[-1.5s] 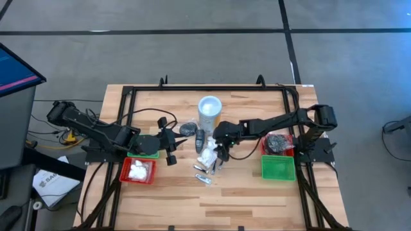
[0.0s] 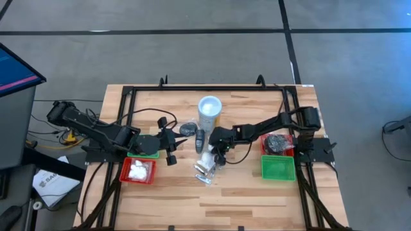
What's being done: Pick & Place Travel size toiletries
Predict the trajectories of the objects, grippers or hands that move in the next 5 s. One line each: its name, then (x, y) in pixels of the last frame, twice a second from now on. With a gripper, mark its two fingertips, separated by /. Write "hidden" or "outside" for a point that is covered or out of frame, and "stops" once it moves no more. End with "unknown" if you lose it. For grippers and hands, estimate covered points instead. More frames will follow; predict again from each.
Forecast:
clear bag of white cotton balls: (205, 162) (204, 154) (202, 148) (201, 147) (200, 146) (200, 145) (200, 143) (199, 143) (186, 147) (164, 154) (147, 164)
robot's left gripper: (187, 135)/(187, 138) (187, 135)/(187, 138) (188, 136)/(189, 139) (193, 138)/(195, 146) (194, 137)/(197, 148) (198, 135)/(201, 145) (200, 136)/(201, 139) (200, 138)/(200, 138) (186, 142)/(186, 142) (166, 150)/(166, 150) (148, 160)/(148, 160)
robot's right gripper: (211, 152)/(211, 152) (208, 147)/(208, 147) (206, 148)/(206, 148) (204, 145)/(204, 145) (205, 142)/(205, 142) (205, 140)/(205, 140) (205, 141)/(205, 141) (205, 140)/(205, 140) (206, 137)/(206, 133) stops

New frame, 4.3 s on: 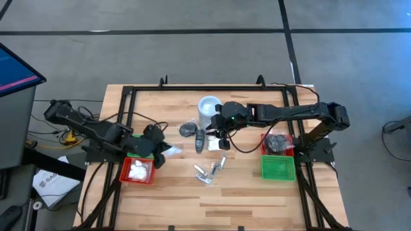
clear bag of white cotton balls: (170, 151) (153, 160) (141, 169) (136, 172) stops
robot's left gripper: (172, 146)/(172, 146) (154, 155)/(154, 155) (144, 163)/(144, 163) (142, 172)/(142, 172) (142, 168)/(143, 171) (144, 163)/(146, 168) (169, 142)/(172, 147) (183, 133)/(186, 138) (188, 133)/(192, 138) (192, 134)/(197, 141) (195, 133)/(201, 141)

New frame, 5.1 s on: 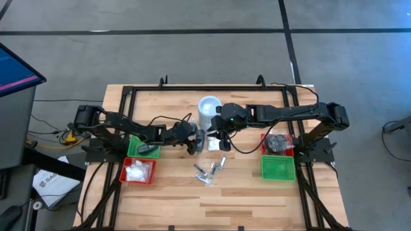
dark gray travel bottle: (200, 141) (200, 141) (200, 141) (200, 141) (200, 141) (199, 141) (192, 144) (179, 148) (162, 146) (151, 147) (147, 148)
robot's left gripper: (195, 133)/(201, 141) (195, 131)/(201, 139) (198, 134)/(205, 141) (200, 137)/(207, 144) (199, 136)/(205, 142) (200, 137)/(205, 142) (195, 139)/(199, 146) (181, 144)/(183, 151) (160, 142)/(163, 149) (149, 141)/(152, 148) (143, 144)/(146, 151)

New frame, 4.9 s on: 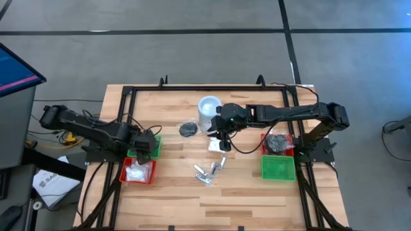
robot's left gripper: (144, 144)/(147, 151) (144, 143)/(148, 151) (145, 143)/(149, 152) (163, 146)/(165, 155) (182, 151)/(182, 160) (194, 158)/(193, 167) (196, 162)/(195, 170) (197, 165)/(195, 172) (199, 165)/(197, 172) (198, 168)/(197, 169) (197, 169)/(197, 170)
robot's right gripper: (208, 136)/(207, 132) (208, 136)/(207, 132) (208, 136)/(207, 132) (212, 140)/(211, 137) (212, 146)/(212, 142) stops

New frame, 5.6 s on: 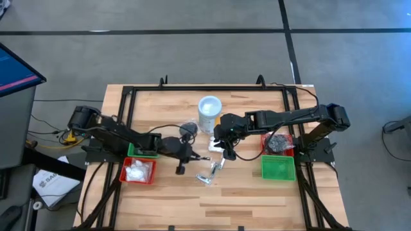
silver nail clipper: (204, 158) (204, 153) (205, 147) (205, 143) (205, 143) (205, 143) (207, 144) (213, 147) (225, 154) hidden hidden
robot's left gripper: (200, 157)/(200, 158) (201, 144)/(201, 145) (201, 143)/(201, 144) (202, 143)/(202, 144) (202, 144)/(202, 145) (202, 143)/(202, 145) (202, 143)/(202, 145) (202, 143)/(202, 148) stops
robot's right gripper: (214, 146)/(214, 143) (213, 146)/(212, 142) (211, 147)/(211, 141) (208, 148)/(208, 139) (208, 146)/(208, 137) (207, 144)/(207, 141) (207, 146)/(207, 144) (212, 147)/(212, 145) (232, 155)/(232, 153) (254, 161)/(255, 159) (272, 167)/(274, 166)

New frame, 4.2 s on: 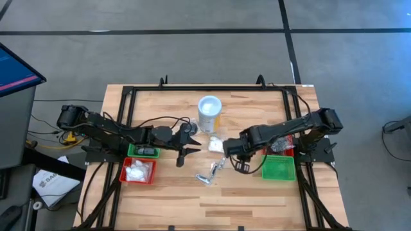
silver nail clipper: (230, 156) hidden hidden hidden hidden hidden hidden hidden (277, 172) stops
robot's left gripper: (201, 145)/(201, 150) (201, 145)/(201, 150) (201, 145)/(201, 150) (201, 145)/(201, 150) (201, 145)/(201, 150) (201, 145)/(201, 150) (198, 163)/(196, 168) (198, 170)/(196, 175) (198, 173)/(197, 177) (198, 176)/(195, 183) (200, 171)/(197, 182)
robot's right gripper: (241, 156)/(242, 154) (261, 164)/(262, 162) (277, 168)/(278, 167) (278, 170)/(280, 168) (279, 169)/(281, 167) (277, 170)/(281, 165) (271, 172)/(275, 167) (258, 173)/(261, 168) (246, 172)/(247, 166) (244, 168)/(245, 163) (243, 167)/(245, 162)

